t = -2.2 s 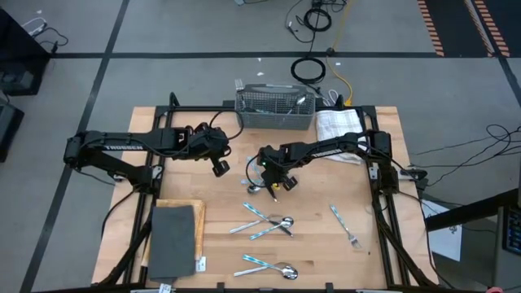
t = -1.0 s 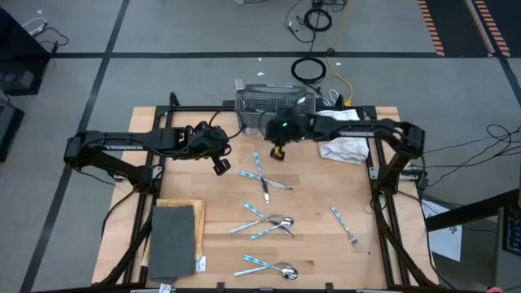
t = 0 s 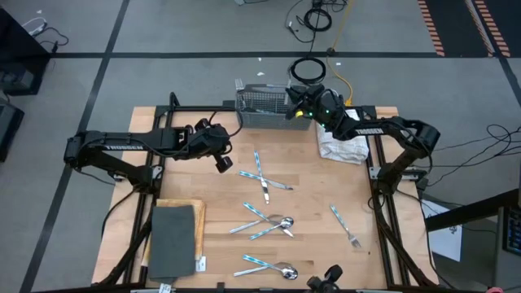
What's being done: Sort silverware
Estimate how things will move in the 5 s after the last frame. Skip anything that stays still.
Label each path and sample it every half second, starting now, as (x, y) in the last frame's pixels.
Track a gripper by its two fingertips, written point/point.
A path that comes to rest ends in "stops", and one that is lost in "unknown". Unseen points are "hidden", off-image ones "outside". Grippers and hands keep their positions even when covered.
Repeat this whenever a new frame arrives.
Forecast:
blue-handled spoon: (291, 92) (287, 93) (283, 100) (279, 109) stops
robot's left gripper: (230, 142)/(230, 142) (230, 142)/(230, 142) (230, 142)/(230, 142) (231, 141)/(231, 142) (232, 141)/(232, 141) (237, 146)/(237, 146) (225, 139)/(225, 140) (214, 144)/(214, 145) stops
robot's right gripper: (288, 87)/(288, 87) (287, 94)/(288, 94) (287, 94)/(290, 92) (295, 76)/(298, 74) (316, 61)/(319, 55) (308, 127)/(308, 123) (300, 163)/(299, 160) (293, 183)/(294, 178) (335, 208)/(340, 202) (339, 220)/(347, 213) (339, 225)/(348, 217)

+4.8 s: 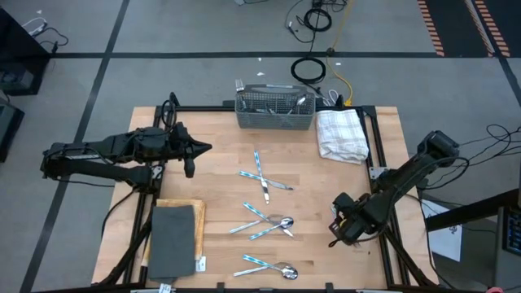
blue-handled fork: (345, 226) (329, 208) (312, 190) (296, 172) (283, 133) (270, 94) (259, 87) (255, 88) (251, 87) (247, 88) (246, 92)
robot's left gripper: (212, 146)/(212, 146) (212, 146)/(212, 146) (212, 145)/(212, 145) (211, 143)/(211, 143) (210, 142)/(210, 142) (207, 137)/(208, 137) (204, 138)/(204, 139) (202, 137)/(203, 138) (201, 136)/(202, 136) stops
robot's right gripper: (340, 222)/(348, 215) (343, 229)/(350, 222) (334, 223)/(334, 223) (296, 176)/(296, 175) (279, 110)/(279, 110) (275, 75)/(275, 75) (258, 86)/(258, 86) (256, 87)/(256, 87) (250, 84)/(250, 84) (248, 87)/(248, 87) (251, 89)/(247, 89)

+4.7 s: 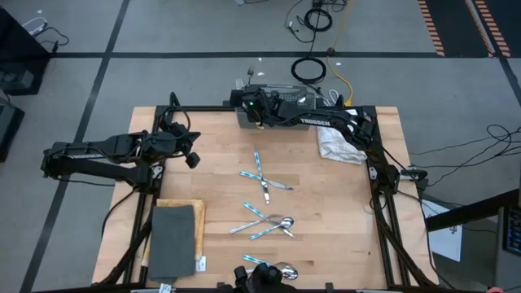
silver fork: (255, 223) (255, 223) (255, 223) (255, 223) (255, 223) (255, 223) (255, 223) (255, 223) (256, 223) (251, 189) (241, 115)
robot's left gripper: (200, 133)/(200, 133) (200, 133)/(200, 133) (211, 138)/(211, 138) (231, 182)/(231, 186) (243, 209)/(245, 215) (247, 216)/(250, 222) (251, 217)/(254, 223) (255, 216)/(257, 223) (256, 221)/(256, 222) (264, 212)/(264, 213) (249, 100)/(250, 101)
robot's right gripper: (248, 87)/(248, 87) (252, 90)/(246, 89) (272, 46)/(271, 40) (330, 83)/(335, 75) (333, 105)/(337, 97) (327, 123)/(330, 116) (321, 128)/(324, 120) (321, 128)/(324, 120) (321, 128)/(324, 120) (319, 124)/(323, 117) (338, 102)/(344, 95)

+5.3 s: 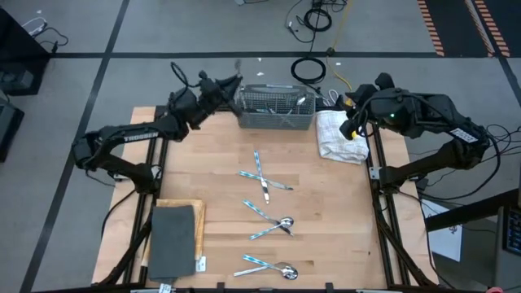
silver fork: (239, 80) (238, 77) (242, 84) (245, 92) (248, 103) (251, 108) stops
robot's left gripper: (240, 75)/(241, 76) (240, 77)/(241, 77) (245, 86)/(246, 86) (248, 92)/(249, 94) (248, 95)/(249, 97) (236, 93)/(236, 96) (232, 159)/(231, 162) (218, 156)/(217, 159) (209, 158)/(208, 161) (208, 160)/(208, 163) (208, 162)/(207, 165)
robot's right gripper: (338, 102)/(344, 95) (331, 100)/(337, 93) (323, 104)/(329, 97) (323, 104)/(329, 97) (322, 108)/(327, 100) (322, 118)/(326, 110) (302, 160)/(302, 152) (267, 207)/(266, 198) (266, 256)/(263, 248) (277, 264)/(272, 255) (278, 265)/(274, 253)

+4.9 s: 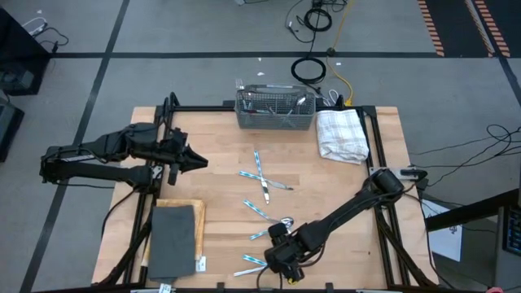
silver fork: (260, 269) (265, 270) (257, 248) (268, 153) (280, 97) hidden hidden hidden hidden hidden (246, 100)
robot's left gripper: (208, 162)/(207, 165) (207, 163)/(207, 166) (207, 163)/(207, 166) (208, 160)/(207, 163) (207, 156)/(207, 159) (206, 154)/(207, 157) stops
robot's right gripper: (278, 265)/(274, 253) (282, 254)/(281, 248) (280, 244)/(280, 244) (298, 132)/(298, 132) (301, 77)/(301, 77) (267, 71)/(267, 71) (258, 79)/(258, 79) (257, 84)/(251, 80) (275, 64)/(272, 53) (291, 160)/(293, 146) (276, 227)/(271, 216)

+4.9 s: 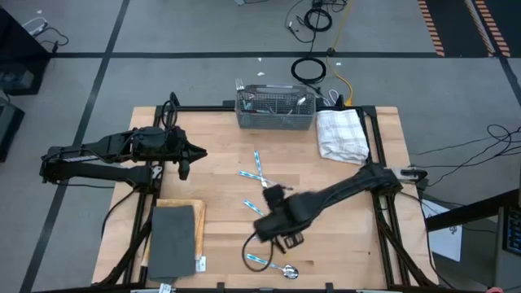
robot's right gripper: (279, 221)/(274, 208) (266, 235)/(261, 224) (274, 235)/(270, 225) (272, 232)/(272, 232) (273, 196)/(273, 196) (298, 109)/(298, 109) (315, 70)/(315, 70) (311, 89)/(311, 89) (308, 98)/(308, 98) (303, 103)/(301, 102) (302, 100)/(296, 93)

